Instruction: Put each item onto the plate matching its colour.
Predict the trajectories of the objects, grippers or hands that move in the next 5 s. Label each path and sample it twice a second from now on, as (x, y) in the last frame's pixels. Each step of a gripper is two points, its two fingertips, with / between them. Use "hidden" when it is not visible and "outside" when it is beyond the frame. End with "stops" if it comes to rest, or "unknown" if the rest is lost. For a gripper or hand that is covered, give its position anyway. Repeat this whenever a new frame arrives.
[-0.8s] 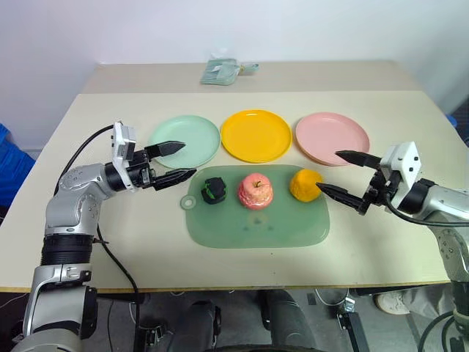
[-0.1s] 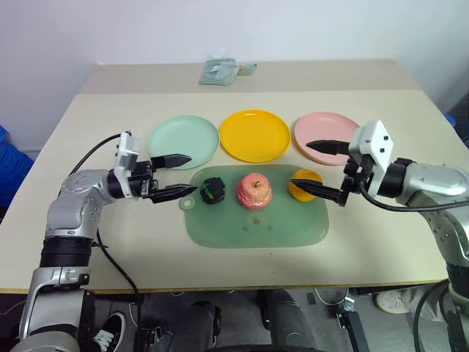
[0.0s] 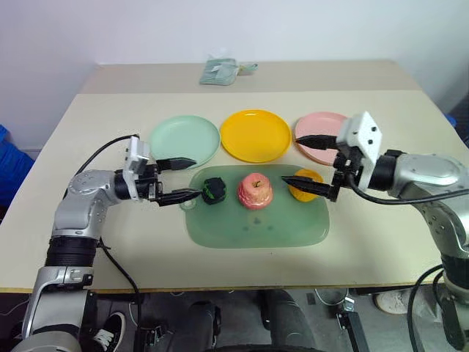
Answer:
dark mangosteen with green leaves: (214, 190) (214, 189) (214, 187) (215, 188) (215, 188) (210, 174) (199, 166) (188, 158) stops
pink-red apple: (255, 191) (255, 191) (255, 191) (255, 191) (255, 191) (255, 191) (255, 191) (255, 191) (255, 191) (268, 155) (292, 134)
left gripper: (203, 192)/(197, 163) (212, 194)/(204, 165) (222, 195)/(211, 168) (223, 203)/(213, 175) (226, 198)/(218, 175) (222, 179)/(216, 164) (210, 164)/(203, 146) (199, 148)/(190, 127) (195, 186)/(192, 153) (198, 196)/(196, 162) (201, 186)/(195, 154)
right gripper: (281, 177)/(295, 141) (263, 170)/(280, 134) (246, 163)/(265, 127) (243, 158)/(263, 122) (244, 158)/(265, 122) (244, 158)/(265, 122) (245, 173)/(262, 139) (245, 188)/(259, 155) (244, 198)/(257, 171) (259, 161)/(274, 142) (273, 150)/(290, 133)

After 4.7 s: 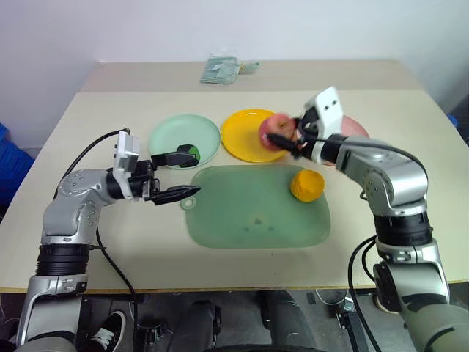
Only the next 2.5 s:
pink-red apple: (277, 132) (302, 135) (328, 138) (333, 139) stops
yellow-orange citrus fruit: (306, 185) (307, 185) (307, 186) (295, 161) (274, 130) (250, 139)
left gripper: (201, 188)/(196, 156) (200, 184)/(195, 152) (200, 180)/(195, 148) (197, 178)/(188, 150) (192, 173)/(178, 149) (193, 183)/(177, 157)
right gripper: (267, 136)/(284, 121) (276, 159)/(294, 142) (285, 183)/(303, 162) (279, 166)/(296, 147) (264, 130)/(284, 114) (256, 120)/(281, 105)

